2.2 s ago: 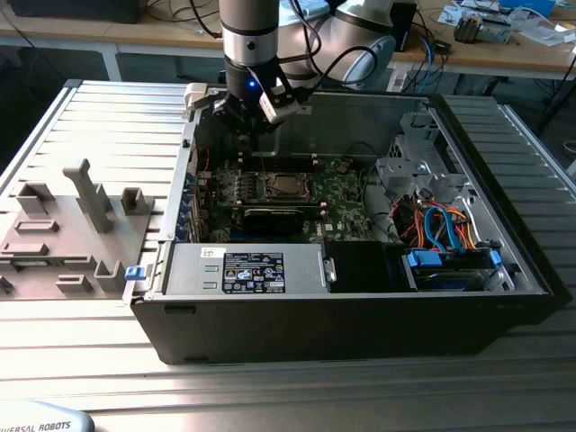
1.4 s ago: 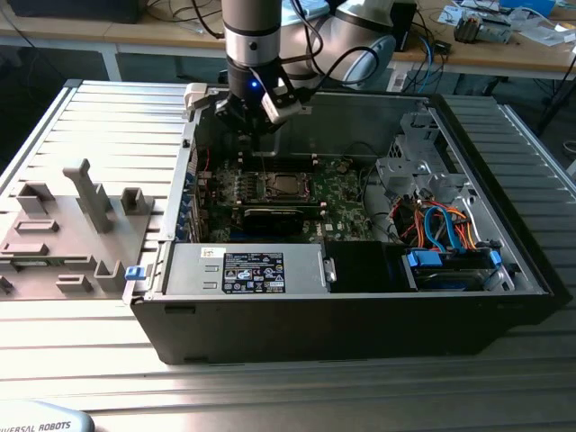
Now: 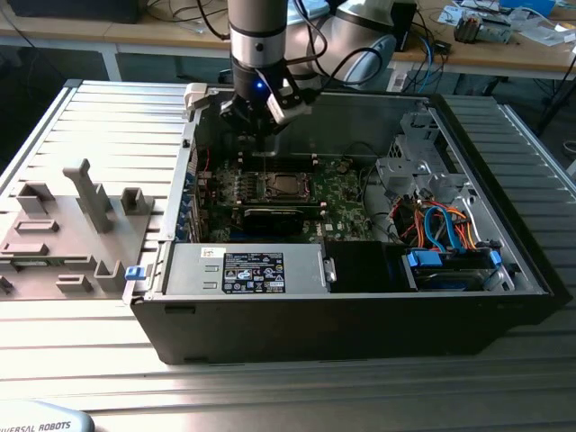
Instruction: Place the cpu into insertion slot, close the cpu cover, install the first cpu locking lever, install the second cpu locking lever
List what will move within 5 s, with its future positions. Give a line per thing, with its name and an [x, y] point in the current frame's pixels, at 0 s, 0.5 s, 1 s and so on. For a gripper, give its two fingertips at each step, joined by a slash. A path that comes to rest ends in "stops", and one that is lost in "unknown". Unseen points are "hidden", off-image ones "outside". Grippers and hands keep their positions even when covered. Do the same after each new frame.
metal cpu locking lever: [265, 161] [266, 161] [273, 162] [284, 165] stops
gripper: [260, 150]/[260, 150] [262, 150]/[262, 151] [264, 151]/[264, 151] [266, 151]/[265, 151] [267, 152]/[267, 152] [267, 152]/[267, 152] [268, 152]/[267, 152] [268, 152]/[268, 152] [271, 153]/[271, 153] stops

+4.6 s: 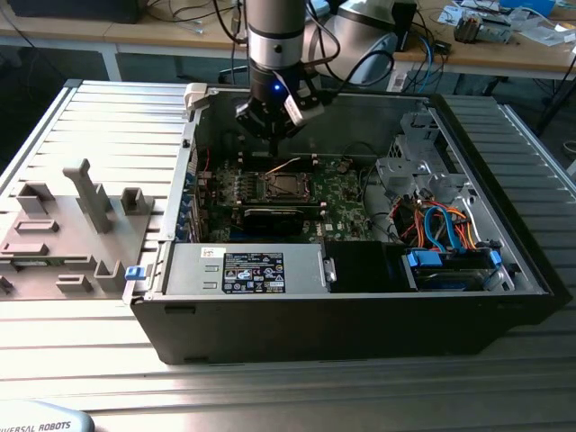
gripper: [274, 154]/[274, 154] [276, 155]/[275, 155] [277, 155]/[277, 155] [279, 156]/[279, 156] [280, 156]/[280, 156] [281, 157]/[281, 157] stops

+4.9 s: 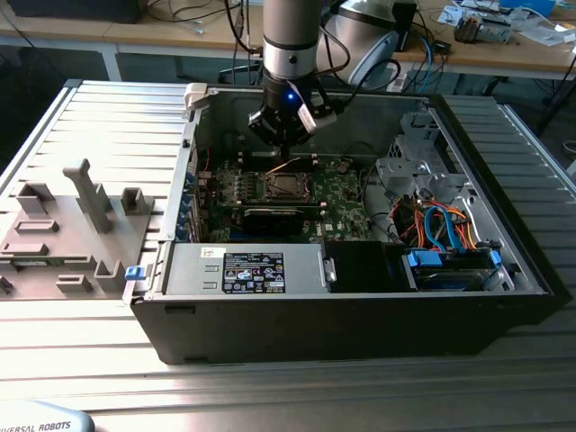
gripper: [284, 160]/[284, 160] [284, 160]/[284, 160] [284, 162]/[284, 162] [284, 163]/[283, 163] [284, 164]/[284, 164] [285, 167]/[284, 167] [286, 169]/[285, 169] [287, 170]/[287, 170] stops

